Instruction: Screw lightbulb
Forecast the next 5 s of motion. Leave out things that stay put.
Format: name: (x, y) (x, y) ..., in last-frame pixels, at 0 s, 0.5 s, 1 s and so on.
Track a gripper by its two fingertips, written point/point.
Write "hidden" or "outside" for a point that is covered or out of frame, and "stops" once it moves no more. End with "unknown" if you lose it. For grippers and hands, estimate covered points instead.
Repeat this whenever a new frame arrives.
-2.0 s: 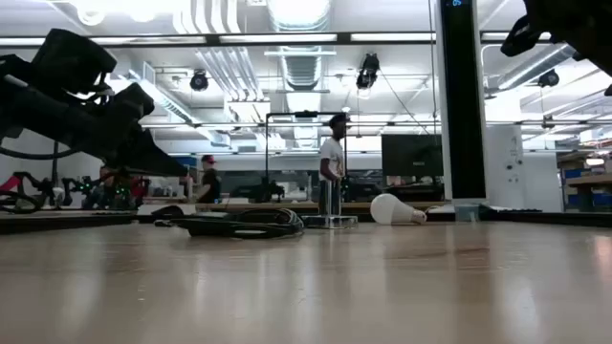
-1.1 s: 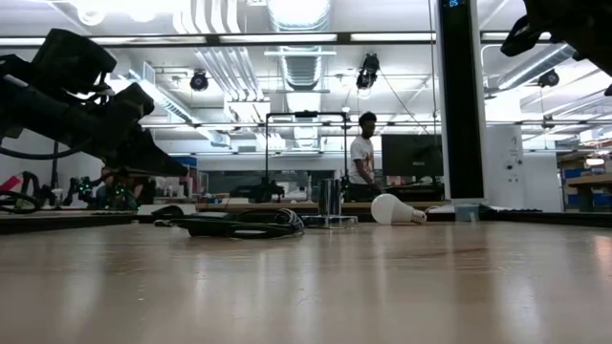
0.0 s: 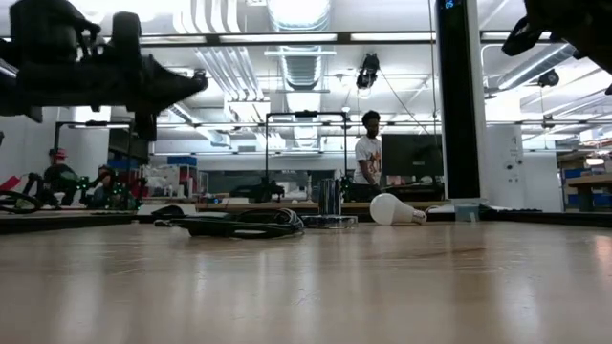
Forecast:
white light bulb: (396, 210) (396, 210) (396, 210) (396, 210) (395, 210) (394, 208) (393, 207) (385, 198) (367, 177) (348, 157) (336, 146)
robot's left gripper: (205, 89)/(205, 89) (206, 70)/(206, 70) (208, 88)/(208, 88) (208, 93)/(208, 93) (208, 97)/(208, 97) (208, 104)/(208, 104) (210, 111)/(210, 111) (212, 119)/(212, 119) (213, 117)/(213, 117) (215, 92)/(215, 92) (229, 84)/(229, 84)
robot's right gripper: outside (444, 72)/(444, 72) (394, 79)/(394, 79) (364, 90)/(364, 90) (391, 145)/(393, 144) (400, 201)/(404, 198) (397, 221)/(401, 217) (393, 209)/(396, 207) (331, 124)/(334, 131) (327, 131)/(333, 137) (321, 148)/(327, 152)

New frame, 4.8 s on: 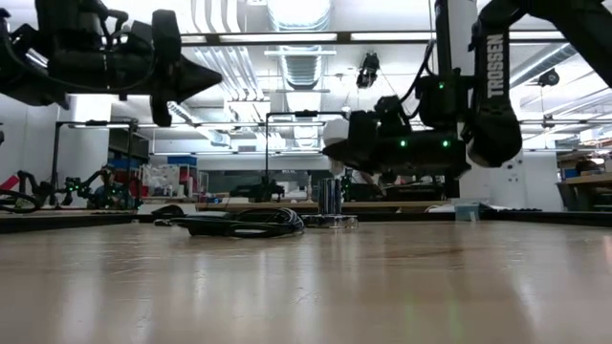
white light bulb: (338, 144) (334, 148) (329, 152) (327, 157) (322, 161) (317, 156) (314, 125) (307, 83) (303, 64) (301, 66) (298, 74)
robot's left gripper: (223, 79)/(223, 79) (238, 91)/(238, 91) (246, 89)/(246, 89) (246, 88)/(246, 88) (250, 117)/(250, 117) (277, 135)/(277, 135) (281, 102)/(282, 98) (292, 91)/(292, 75) (308, 78)/(310, 60) (307, 82)/(310, 66) (304, 85)/(308, 70)
robot's right gripper: (326, 150)/(332, 155) (319, 149)/(326, 152) (320, 161)/(327, 163) (315, 169)/(322, 170) (314, 172)/(324, 173) (315, 172)/(322, 172) (315, 142)/(321, 144) (308, 84)/(314, 86) (301, 79)/(307, 81) (297, 90)/(304, 92) (300, 133)/(309, 131)

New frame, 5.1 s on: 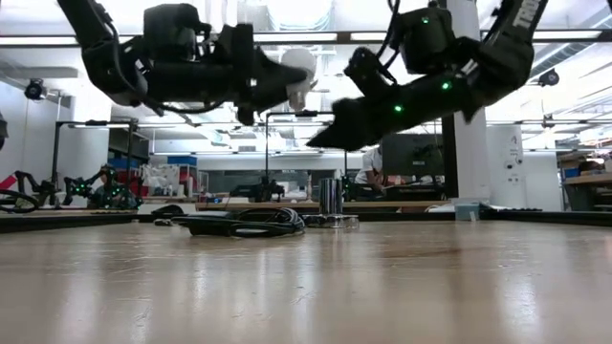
white light bulb: (297, 76) (294, 119) (300, 116) (310, 116) (319, 117) (341, 125) (341, 131) (339, 138) (334, 147) (331, 151) (330, 157)
robot's left gripper: (302, 91)/(306, 78) (290, 133)/(294, 132) (294, 127)/(296, 129) (294, 127)/(295, 129) (295, 125)/(297, 126) (288, 133)/(292, 134) (289, 131)/(294, 132) (272, 156)/(275, 158) (244, 152)/(247, 153) (235, 146)/(238, 146) (235, 150)/(238, 150)
robot's right gripper: (307, 142)/(316, 140) (351, 109)/(356, 119) (333, 87)/(334, 100) (302, 107)/(305, 112) (300, 105)/(302, 108) (339, 122)/(341, 123) (352, 128)/(355, 134) (330, 134)/(333, 138) (330, 143)/(333, 147) (326, 146)/(329, 149) (331, 155)/(333, 158)

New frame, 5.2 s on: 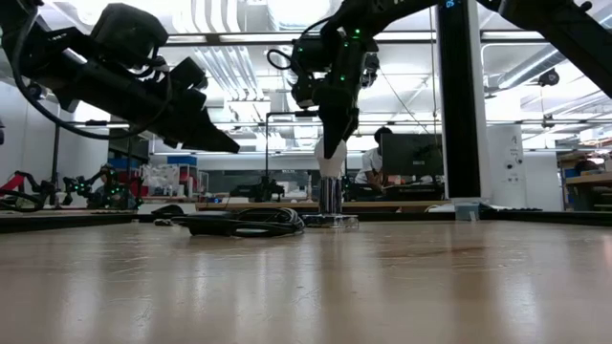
robot's left gripper: (235, 150)/(238, 150) (235, 150)/(238, 150) (235, 150)/(238, 150) (235, 150)/(238, 150) (235, 150)/(238, 150) (249, 122)/(249, 122) (286, 127)/(286, 127) (308, 140)/(308, 140) (311, 149)/(311, 149) (311, 148)/(311, 148) (306, 158)/(306, 158)
robot's right gripper: (328, 156)/(330, 159) (327, 156)/(330, 159) (328, 155)/(330, 160) (328, 149)/(331, 154) (339, 116)/(344, 124) (344, 125)/(351, 131) (356, 147)/(356, 147) (349, 157)/(349, 157) (345, 152)/(345, 152) (345, 152)/(345, 152) (353, 159)/(353, 159)

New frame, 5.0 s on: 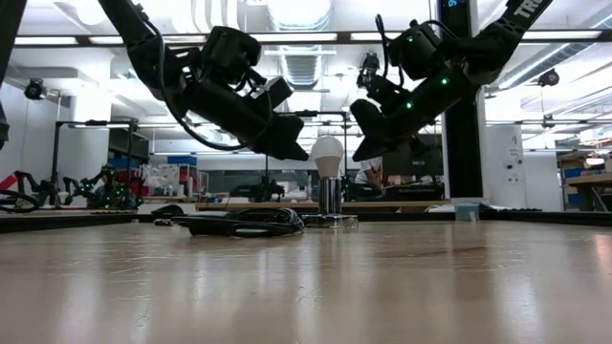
white light bulb: (328, 160) (325, 163) (322, 166) (286, 207) (274, 211) (276, 211) (286, 210) (280, 210) (280, 210) (280, 210) hidden
robot's left gripper: (306, 158)/(306, 158) (309, 154)/(309, 154) (308, 156)/(308, 156) (276, 172)/(276, 172) (244, 126)/(244, 126) (210, 125)/(210, 125) (208, 125)/(208, 125) (211, 128)/(211, 128) (214, 133)/(214, 133) (218, 135)/(218, 135) (224, 127)/(224, 127)
robot's right gripper: (353, 159)/(353, 159) (344, 150)/(344, 150) (344, 151)/(344, 151) (355, 163)/(355, 163) (330, 138)/(330, 138) (301, 164)/(302, 165) (296, 194)/(296, 193) (284, 201)/(285, 199) (283, 201)/(287, 197) (285, 221)/(289, 218) (284, 219)/(286, 218)

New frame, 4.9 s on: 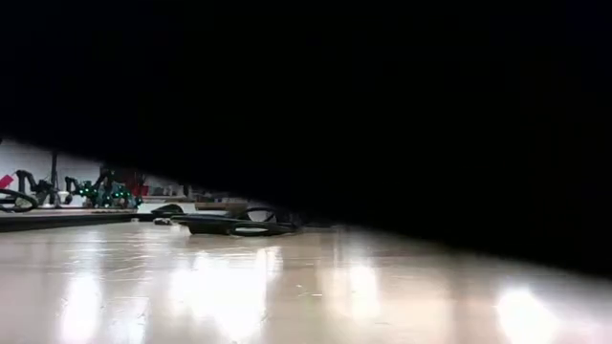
white light bulb: hidden hidden (259, 123) (297, 90) (331, 111) (340, 124) (335, 102) (320, 84) (309, 79) stops
robot's left gripper: (223, 129)/(223, 129) (224, 127)/(224, 127) (221, 108)/(221, 108) (219, 91)/(219, 91) (242, 80)/(242, 80) (291, 79)/(291, 79) (302, 96)/(302, 91) (309, 99)/(311, 85) stops
robot's right gripper: (284, 219)/(286, 218) (278, 198)/(280, 199) (262, 145)/(263, 149) (296, 104)/(298, 108) (331, 134)/(334, 138) (343, 137)/(345, 140) (335, 118)/(337, 122) (319, 107)/(322, 110) (303, 100)/(306, 103) (302, 105)/(306, 110) (306, 132)/(312, 135)

